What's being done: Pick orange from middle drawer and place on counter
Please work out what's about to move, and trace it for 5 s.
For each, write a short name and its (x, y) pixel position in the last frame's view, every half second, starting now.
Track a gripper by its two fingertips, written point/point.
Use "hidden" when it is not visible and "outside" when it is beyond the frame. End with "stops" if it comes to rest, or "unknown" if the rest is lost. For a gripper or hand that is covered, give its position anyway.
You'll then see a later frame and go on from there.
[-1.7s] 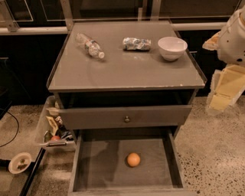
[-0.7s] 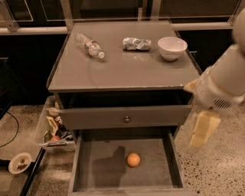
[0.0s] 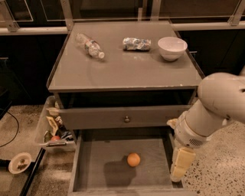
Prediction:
robot gripper: (167, 123)/(175, 180) (167, 122)/(175, 180) (164, 128)/(169, 183) (158, 138)/(161, 189) (152, 147)/(153, 194) (151, 149)/(152, 194) (148, 149)/(148, 193) (145, 145)/(142, 186) (141, 142)/(137, 182) (138, 142)/(134, 179) (136, 144)/(131, 179)

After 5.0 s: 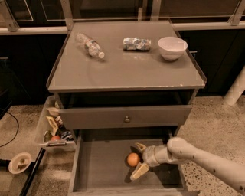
orange: (134, 160) (133, 161) (132, 161) (132, 162) (134, 160) (140, 153) (149, 138) (149, 138) (149, 139) (149, 121) (149, 102)
robot gripper: (136, 144)/(131, 179) (131, 150)/(129, 171) (130, 153)/(128, 168) (129, 154)/(127, 167) (131, 152)/(130, 166) (137, 145)/(136, 160) (146, 129)/(144, 145) (145, 129)/(144, 145) (144, 129)/(144, 148) (143, 110)/(144, 130) (142, 90)/(144, 113)

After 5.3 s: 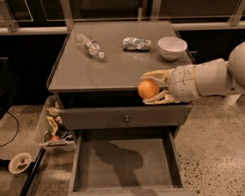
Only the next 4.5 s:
orange: (149, 90) (144, 72) (139, 55) (131, 48) (129, 49) (131, 54) (132, 58) (132, 59) stops
robot gripper: (141, 77)/(144, 101) (137, 60)/(139, 84) (132, 42)/(134, 66) (125, 37)/(127, 59) (123, 39)/(125, 59) (125, 44)/(126, 62) (127, 49)/(128, 66) (127, 50)/(128, 67) stops

